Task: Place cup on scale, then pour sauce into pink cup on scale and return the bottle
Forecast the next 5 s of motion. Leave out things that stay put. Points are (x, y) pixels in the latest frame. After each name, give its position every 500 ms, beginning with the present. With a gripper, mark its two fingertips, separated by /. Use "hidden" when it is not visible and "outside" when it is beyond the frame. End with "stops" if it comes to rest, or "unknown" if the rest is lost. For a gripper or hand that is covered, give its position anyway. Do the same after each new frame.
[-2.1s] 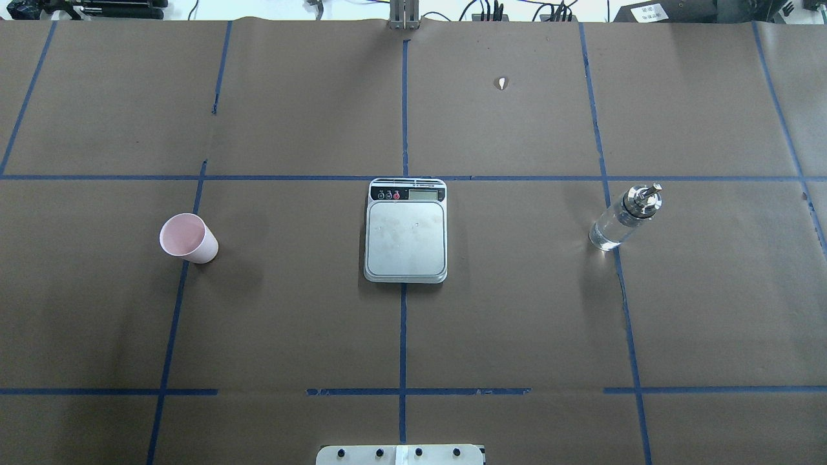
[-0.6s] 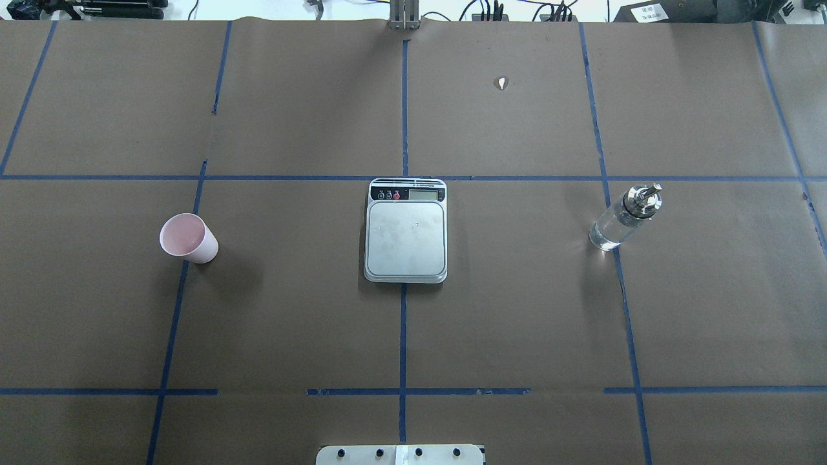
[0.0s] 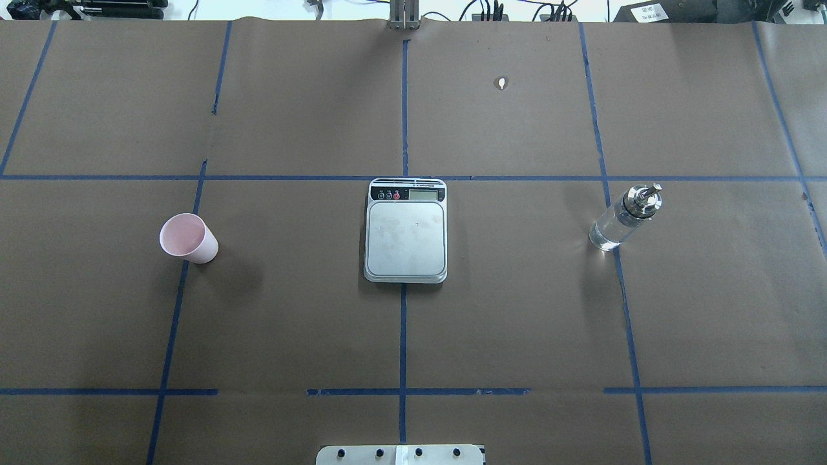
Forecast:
robot's left gripper: outside (7, 177)/(65, 170) (85, 220)/(138, 207) (115, 227)/(165, 214) (130, 234)/(179, 223) (140, 237)/(189, 227) (143, 242)/(191, 233) (154, 243)/(187, 237) (160, 245)/(187, 240) (165, 247)/(185, 243) (175, 245)/(177, 244)

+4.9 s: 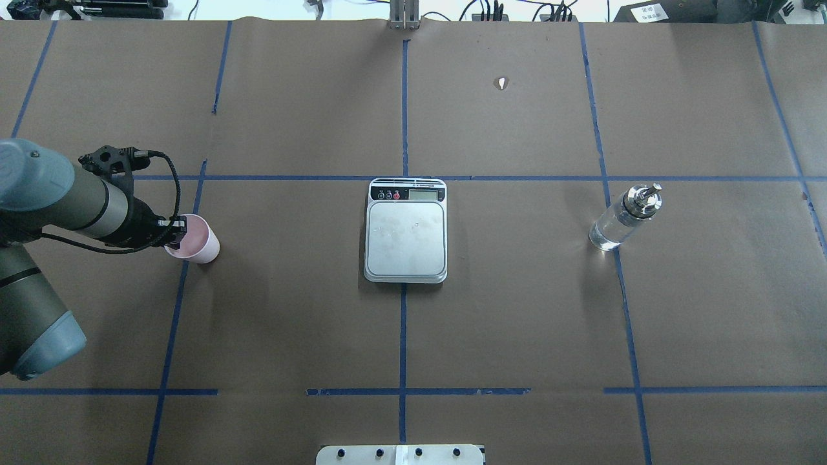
pink cup: (193, 239) (204, 233) (269, 213) (333, 206) (385, 213) (397, 218) (409, 224) stops
robot's left gripper: (175, 245)/(177, 244) (180, 242)/(182, 242) (245, 223)/(247, 223) (317, 216)/(320, 214) (375, 223)/(377, 222) (395, 232)/(396, 231) (392, 234)/(394, 233) (391, 235)/(393, 234) (389, 235)/(391, 234) (369, 242)/(391, 231) (349, 246)/(398, 221)

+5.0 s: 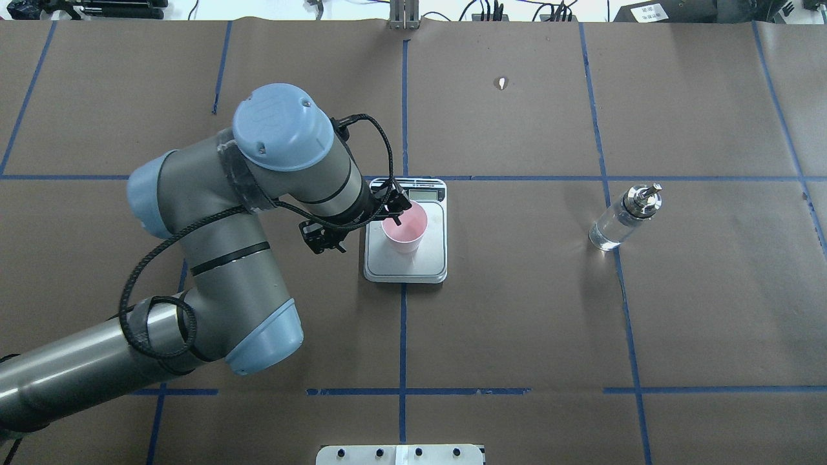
robot's left gripper: (346, 245)/(396, 221) (288, 216)/(346, 196) (178, 156)/(243, 150) outside/(56, 112) outside outside outside outside stops
robot's right gripper: outside outside outside (802, 164)/outside (737, 203)/(801, 212) (710, 222)/(772, 229) (668, 258)/(730, 261) (636, 276)/(691, 277) (632, 275)/(682, 272) (617, 276)/(668, 268) (622, 270)/(673, 262)

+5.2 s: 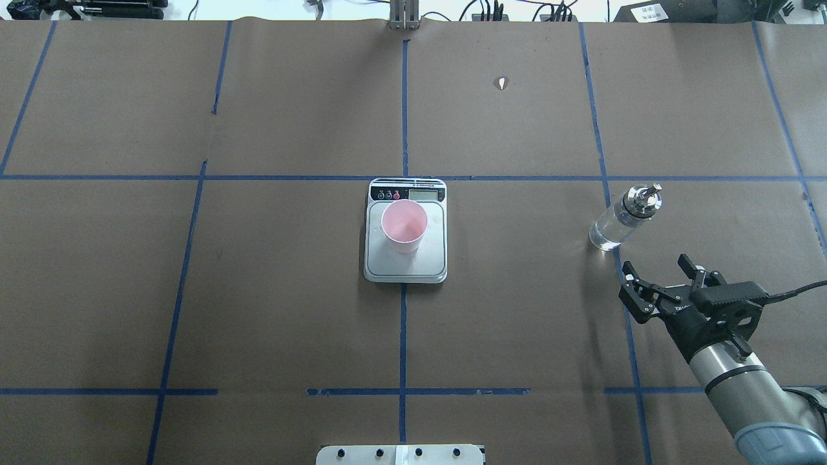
robot's right gripper: (626, 264)/(678, 258) (623, 249)/(673, 245) (618, 236)/(668, 232) (601, 233)/(651, 230) (607, 228)/(656, 225) (602, 223)/(652, 221) (599, 218)/(648, 215) (602, 215)/(651, 213) (601, 213)/(650, 210) (595, 212)/(644, 209) (596, 209)/(641, 206)

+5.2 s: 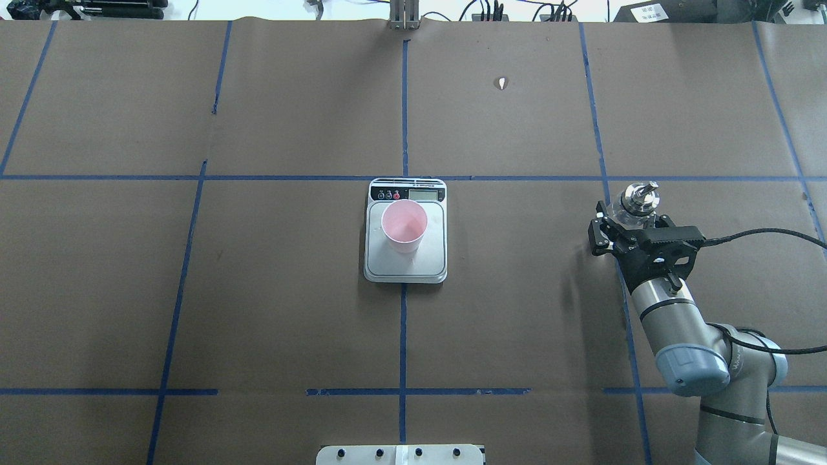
clear glass bottle with metal spout: (624, 216) (628, 200) (631, 182) (628, 164) (617, 147) (591, 137) (561, 128) (536, 140) (515, 155) (513, 163) (510, 173)
robot's right gripper: (601, 205)/(635, 203) (602, 191)/(636, 187) (601, 180)/(636, 169) (609, 157)/(647, 137) (594, 144)/(632, 123) (584, 129)/(622, 104) (549, 122)/(581, 93) (516, 140)/(544, 114) (499, 154)/(524, 129) (500, 161)/(522, 138) (498, 170)/(517, 149)

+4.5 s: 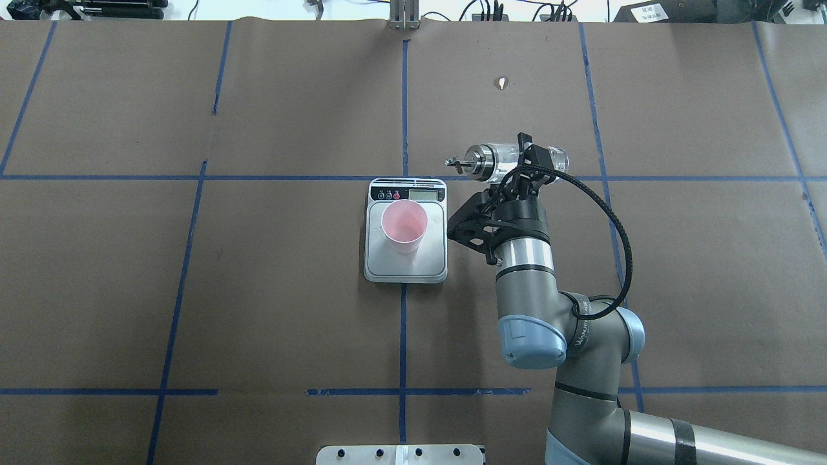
clear glass bottle with metal spout: (513, 163) (510, 173) (506, 177) (504, 177) stops
robot's right gripper: (500, 161)/(522, 138) (498, 170)/(517, 149) (496, 169)/(512, 151) (496, 169)/(507, 151) (499, 168)/(505, 150) (497, 168)/(504, 150) stops

